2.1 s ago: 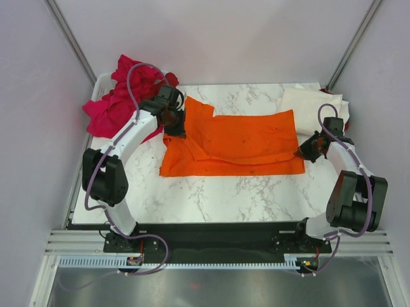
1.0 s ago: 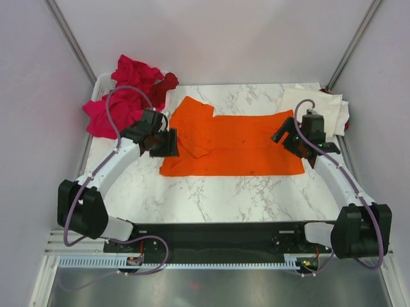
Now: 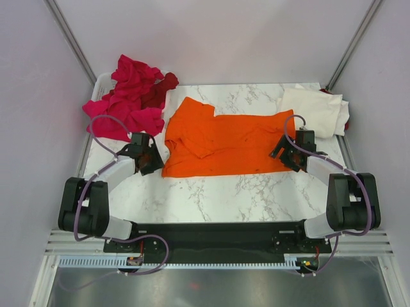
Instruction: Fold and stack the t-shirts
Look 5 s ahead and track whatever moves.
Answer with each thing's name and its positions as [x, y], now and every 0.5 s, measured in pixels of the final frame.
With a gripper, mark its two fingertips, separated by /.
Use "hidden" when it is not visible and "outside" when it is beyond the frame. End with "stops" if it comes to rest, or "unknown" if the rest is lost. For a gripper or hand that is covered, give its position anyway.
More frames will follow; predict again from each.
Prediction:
orange t-shirt: [229, 142] [231, 143] [231, 143] [231, 145] [231, 149] stops
robot's left gripper: [153, 170]/[163, 166] [160, 180]/[171, 175] [167, 177]/[171, 176] [162, 161]/[163, 161] [148, 169]/[168, 164] [151, 172]/[171, 169] [149, 169]/[168, 167] stops
robot's right gripper: [270, 156]/[285, 165] [272, 158]/[287, 168] [272, 159]/[287, 168] [273, 159]/[288, 168] [274, 167]/[290, 177] [244, 166]/[263, 170] [205, 166]/[219, 165] [199, 165]/[211, 164] [199, 164]/[208, 163] [204, 164]/[207, 164] [206, 163]/[206, 163]

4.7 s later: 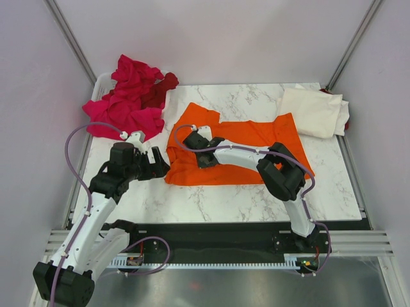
robot's left gripper: [149, 169]/[169, 167] [149, 169]/[169, 167] [149, 170]/[169, 167] [154, 173]/[172, 170] [160, 172]/[178, 171] [157, 171]/[176, 171] [158, 175]/[178, 173] [160, 184]/[178, 179] [167, 175]/[171, 173] [169, 173]/[169, 173] [167, 172]/[167, 172]
robot's right gripper: [206, 164]/[206, 164] [206, 156]/[206, 156] [216, 147]/[225, 146] [211, 140]/[227, 138] [199, 153]/[203, 152] [189, 145]/[193, 144] [199, 124]/[209, 124] [258, 143]/[279, 146] [284, 167]/[299, 179] [300, 168]/[310, 182] [302, 175]/[302, 175]

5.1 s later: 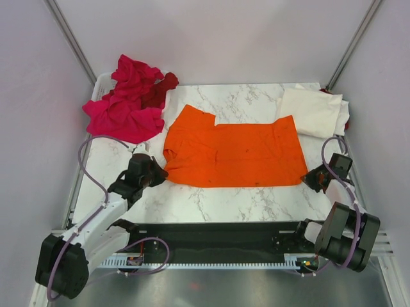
orange t-shirt: [231, 152] [230, 163] [230, 168] stops
robot's left gripper: [166, 173]/[166, 173] [168, 184]/[168, 184] [153, 192]/[171, 183] [166, 140]/[186, 138] [175, 116]/[192, 116] [177, 122]/[192, 122] [183, 125]/[183, 125] [182, 128]/[182, 128] [192, 126]/[192, 126] [192, 131]/[192, 131] [192, 131]/[192, 131]
robot's right gripper: [302, 178]/[302, 178] [304, 181]/[304, 181] [298, 177]/[309, 195] [297, 156]/[310, 173] [289, 154]/[304, 167] [288, 156]/[303, 169] [288, 156]/[303, 169] [293, 135]/[308, 149] [292, 135]/[299, 140] [290, 135]/[296, 139] [289, 131]/[294, 134]

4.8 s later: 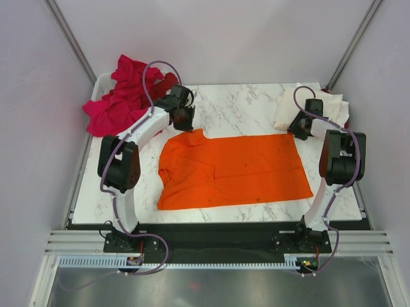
robot's left gripper: [192, 131]/[192, 131] [192, 131]/[192, 131] [191, 131]/[191, 131] [188, 130]/[188, 130] [184, 137]/[184, 137] [187, 140]/[187, 140] [188, 141]/[188, 141] [190, 142]/[190, 142] stops
robot's right gripper: [289, 132]/[296, 136] [290, 133]/[290, 133] [288, 140]/[288, 140] [290, 136]/[290, 136] [284, 133]/[297, 140] [312, 94]/[326, 104] [322, 100]/[336, 112] [328, 108]/[342, 120] [323, 105]/[335, 116] [323, 108]/[323, 108] [323, 74]/[323, 74]

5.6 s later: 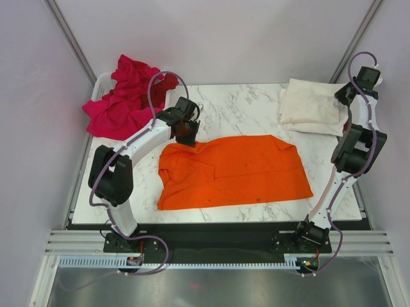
orange t-shirt: [232, 173] [232, 173] [232, 173] [231, 172] [231, 172] [231, 172] [231, 172] [234, 172] [235, 179] [234, 182] [235, 182]
robot's left gripper: [194, 145]/[194, 145] [195, 146]/[195, 146] [193, 147]/[193, 147] [186, 143]/[186, 143] [186, 143]/[186, 143] [186, 143]/[186, 143] [186, 143]/[186, 143] [180, 144]/[180, 144] [167, 165]/[167, 165] [168, 172]/[168, 172] [169, 178]/[175, 178]
robot's right gripper: [339, 98]/[339, 98] [338, 99]/[351, 112] [325, 98]/[340, 111] [277, 145]/[288, 153] [278, 146]/[286, 152] [281, 145]/[286, 149] [283, 146]/[283, 146] [294, 138]/[294, 138] [297, 154]/[297, 154] [300, 158]/[300, 158] [298, 157]/[303, 164]

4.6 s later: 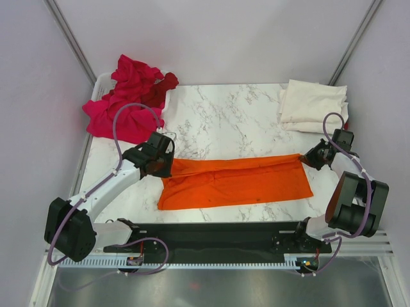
orange t-shirt: [234, 182] [235, 182] [235, 182] [234, 182] [227, 177] [220, 173] [214, 169] [216, 166] [219, 162] [223, 153] [224, 150]
robot's left gripper: [169, 174]/[169, 174] [163, 179]/[181, 181] [165, 175]/[180, 176] [169, 176]/[181, 177] [184, 149]/[194, 149] [210, 112]/[225, 112] [199, 78]/[219, 81] [158, 150]/[179, 155] [152, 168]/[172, 174] [154, 166]/[174, 172] [167, 168]/[185, 171]
robot's right gripper: [300, 159]/[300, 159] [297, 155]/[306, 168] [306, 141]/[316, 153] [271, 155]/[276, 160] [261, 163]/[268, 168] [216, 191]/[230, 194] [224, 125]/[241, 129] [223, 114]/[233, 117] [221, 116]/[221, 116] [245, 106]/[245, 106] [238, 105]/[249, 110]

